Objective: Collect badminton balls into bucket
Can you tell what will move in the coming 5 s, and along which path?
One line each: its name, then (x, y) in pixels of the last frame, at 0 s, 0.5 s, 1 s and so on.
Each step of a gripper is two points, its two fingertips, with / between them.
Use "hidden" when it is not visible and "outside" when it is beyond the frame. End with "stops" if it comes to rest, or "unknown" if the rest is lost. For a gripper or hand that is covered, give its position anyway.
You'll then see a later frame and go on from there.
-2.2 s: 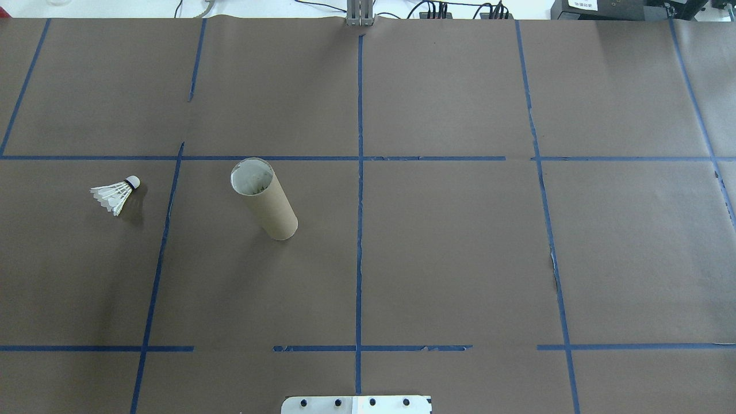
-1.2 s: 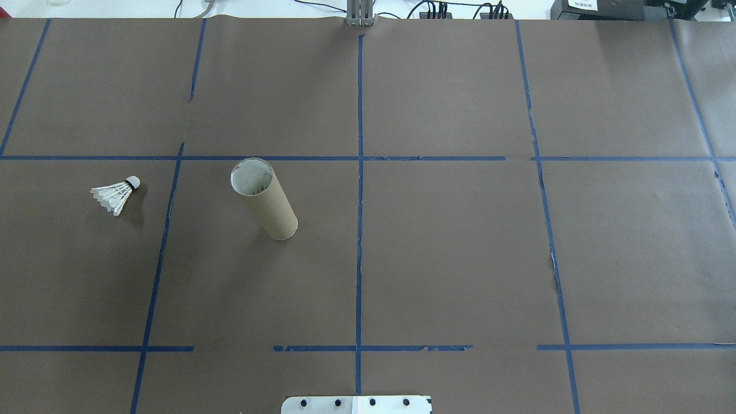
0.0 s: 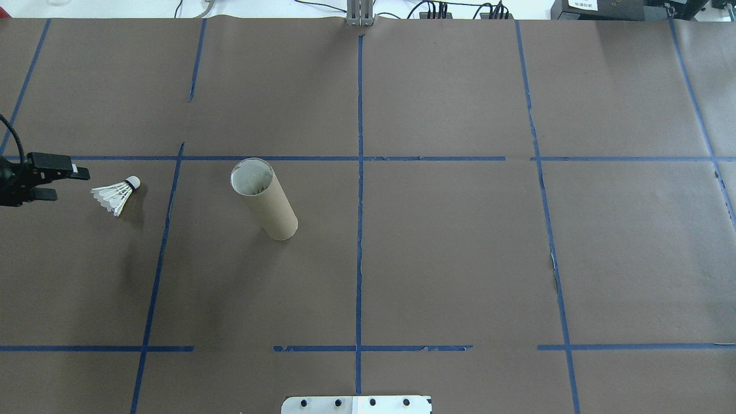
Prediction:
white shuttlecock: (115, 194) (115, 194) (115, 194) (115, 194) (117, 194) (117, 197) (108, 191) (96, 160) (94, 115) (118, 126) (147, 160)
black robot gripper: (89, 175)/(57, 195) (113, 191)/(86, 216) (115, 181)/(91, 208) (127, 175)/(102, 201) (126, 179)/(113, 192) (122, 186)/(118, 191) (114, 181)/(110, 185) (102, 148)/(99, 154) (104, 100)/(101, 108) (136, 112)/(132, 118) (173, 148)/(167, 154)

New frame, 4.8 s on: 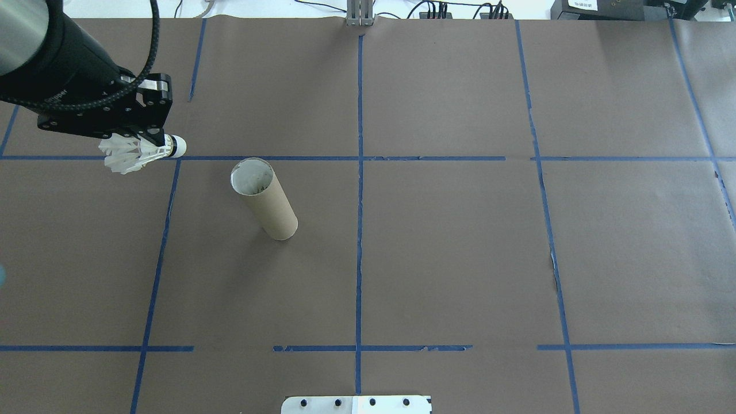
white shuttlecock: (140, 151) (163, 172) (191, 166) hidden hidden hidden hidden hidden (251, 176) stops
black robot gripper: (164, 138)/(159, 144) (191, 164)/(186, 169) (220, 163)/(214, 168) (242, 162)/(236, 167) (256, 167)/(249, 172) (263, 173)/(256, 178) (260, 176)/(253, 180) (280, 181)/(235, 171) (269, 151)/(223, 133) (199, 85)/(179, 62) (119, 77)/(101, 57)

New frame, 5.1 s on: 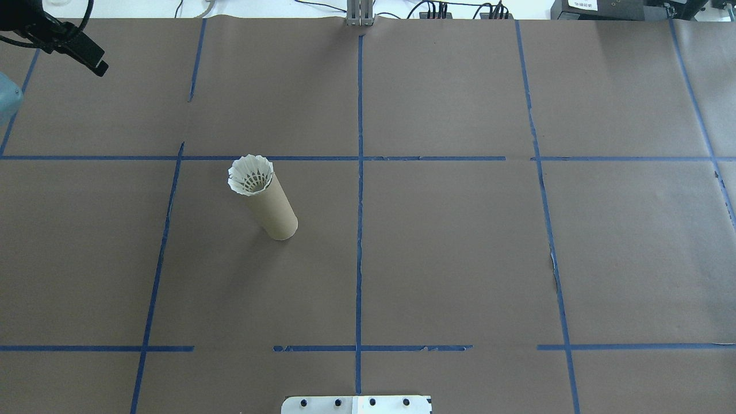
black robot gripper: (101, 75)/(83, 55) (68, 87)/(49, 69) outside outside outside outside outside outside outside outside outside

